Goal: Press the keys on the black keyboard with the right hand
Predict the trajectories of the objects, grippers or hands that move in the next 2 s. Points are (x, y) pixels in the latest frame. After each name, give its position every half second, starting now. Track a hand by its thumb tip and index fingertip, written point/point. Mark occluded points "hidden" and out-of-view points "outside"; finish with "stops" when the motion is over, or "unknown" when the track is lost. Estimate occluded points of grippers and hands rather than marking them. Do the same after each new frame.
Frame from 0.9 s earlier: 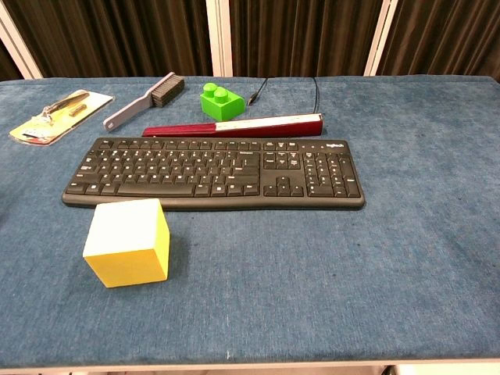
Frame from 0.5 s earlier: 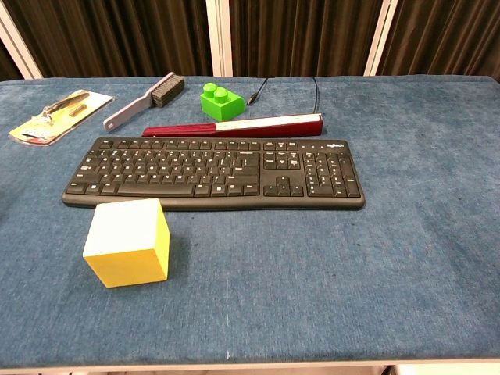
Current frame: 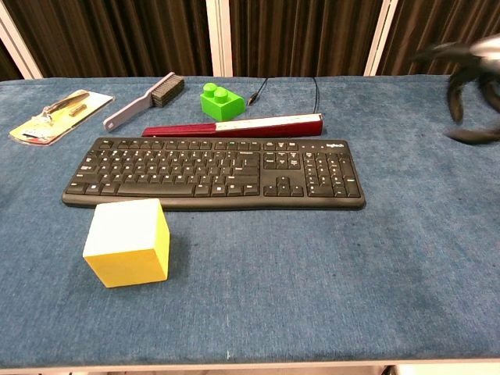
black five-fingered robot hand: (448, 134)/(412, 59) (344, 147)/(306, 117) (291, 159)/(254, 150) (295, 150)/(253, 137) (355, 97)/(285, 53)

